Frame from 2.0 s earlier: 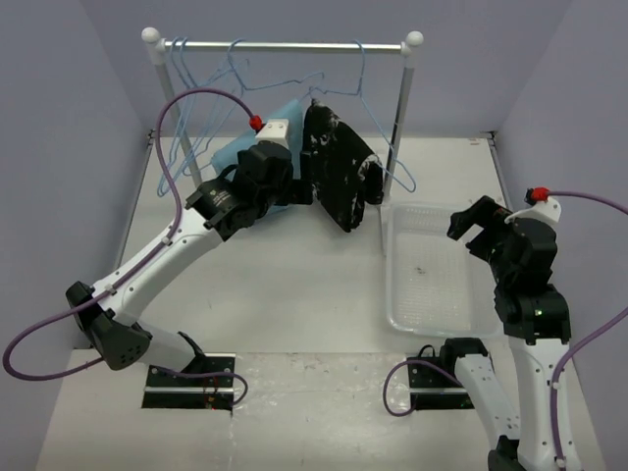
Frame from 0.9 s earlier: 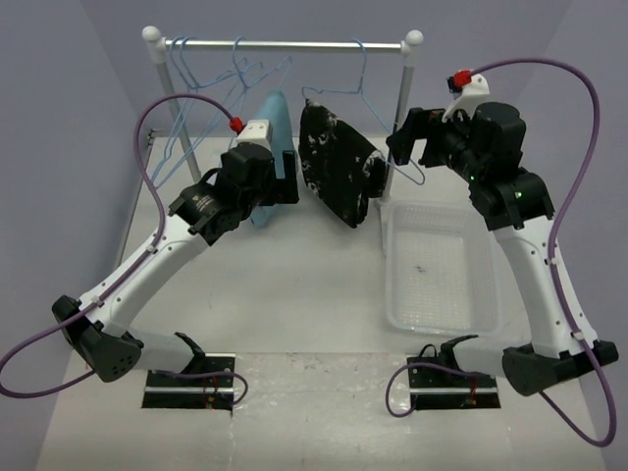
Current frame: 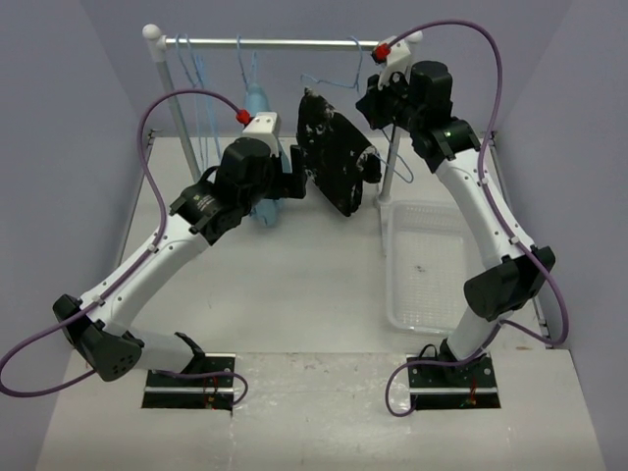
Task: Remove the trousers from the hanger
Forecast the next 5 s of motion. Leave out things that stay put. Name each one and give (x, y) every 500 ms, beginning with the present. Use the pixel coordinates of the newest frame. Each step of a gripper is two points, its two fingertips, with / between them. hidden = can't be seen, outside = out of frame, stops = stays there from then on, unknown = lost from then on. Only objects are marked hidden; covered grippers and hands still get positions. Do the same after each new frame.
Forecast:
black and white patterned trousers: (337, 152) (342, 162) (340, 146) (347, 167) (340, 187) (339, 193) (341, 208) (331, 222) (330, 216) (327, 214) (316, 217)
light blue wire hanger: (357, 111) (360, 114) (363, 103) (372, 126) (367, 140) (363, 145) (361, 156) (349, 189) (336, 192) (320, 162) (308, 163)
robot's left gripper: (266, 174)/(305, 177) (268, 148)/(308, 151) (276, 131)/(316, 136) (307, 98)/(347, 110) (343, 96)/(379, 113) (357, 97)/(378, 108) (371, 120)/(372, 120) (364, 144)/(364, 144) (362, 135)/(362, 135) (353, 112)/(353, 112) (342, 107)/(342, 107)
robot's right gripper: (358, 104)/(358, 104) (358, 100)/(358, 100) (361, 82)/(361, 81) (373, 108)/(374, 108) (366, 125)/(367, 125) (359, 132)/(359, 132) (355, 142)/(363, 138) (368, 172)/(398, 150) (383, 207)/(417, 193) (354, 248)/(382, 229) (339, 237)/(365, 221)

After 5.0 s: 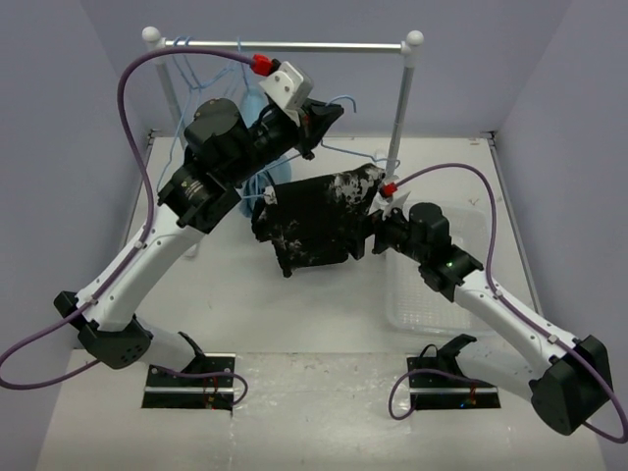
black and white patterned trousers: (316, 217) (307, 222) (309, 216) (305, 218) (306, 217) (316, 218) (319, 203) (335, 194) (389, 177) (454, 177) (465, 243)
light blue wire hanger: (308, 163) (298, 171) (297, 176) (295, 176) (297, 177) (304, 181) (308, 188) (320, 190) (330, 198) (320, 220) (318, 216)
robot's left gripper: (342, 107)/(342, 107) (332, 104)/(332, 104) (327, 103)/(327, 103) (323, 100)/(323, 100) (315, 97)/(315, 97) (320, 102)/(320, 102) (316, 108)/(316, 108) (314, 131)/(314, 131) (325, 149)/(325, 149) (326, 158)/(326, 158) (325, 156)/(325, 156)
robot's right gripper: (339, 237)/(365, 221) (334, 237)/(361, 221) (318, 251)/(346, 225) (299, 262)/(324, 232) (304, 268)/(332, 239) (300, 240)/(332, 220) (325, 207)/(327, 207) (350, 179)/(352, 179) (391, 150)/(394, 149) (519, 144)/(522, 144) (487, 211)/(490, 212)

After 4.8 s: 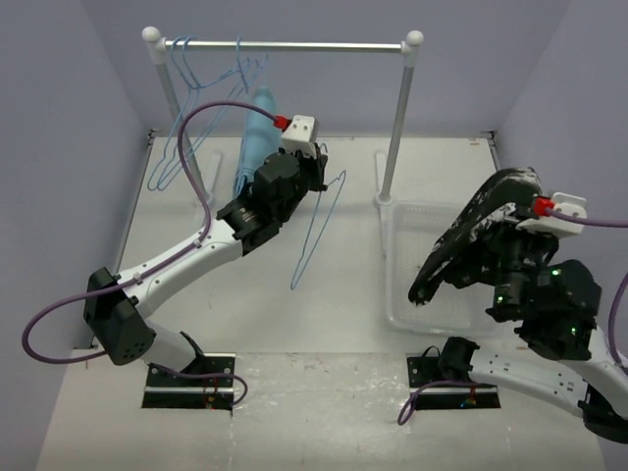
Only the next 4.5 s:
black and white patterned trousers: (478, 235) (437, 261) (432, 271) (433, 264) stops
light blue wire hanger: (319, 217) (317, 215) (314, 214) (316, 197) (321, 151) (323, 116) (315, 106) (316, 116) (324, 120) (325, 120)
robot's left gripper: (325, 157)/(325, 157) (323, 156)/(323, 156) (320, 155)/(320, 155) (321, 137)/(321, 137) (333, 68)/(333, 68) (327, 30)/(327, 30) (323, 28)/(323, 28) (321, 56)/(324, 57) (302, 79)/(345, 89) (248, 176)/(288, 179)
robot's right gripper: (512, 201)/(515, 202) (462, 229)/(464, 229) (428, 242)/(430, 243) (416, 233)/(452, 243) (421, 217)/(458, 226) (416, 219)/(453, 227) (414, 219)/(450, 227) (413, 218)/(450, 226) (416, 215)/(453, 224) (422, 220)/(459, 231)

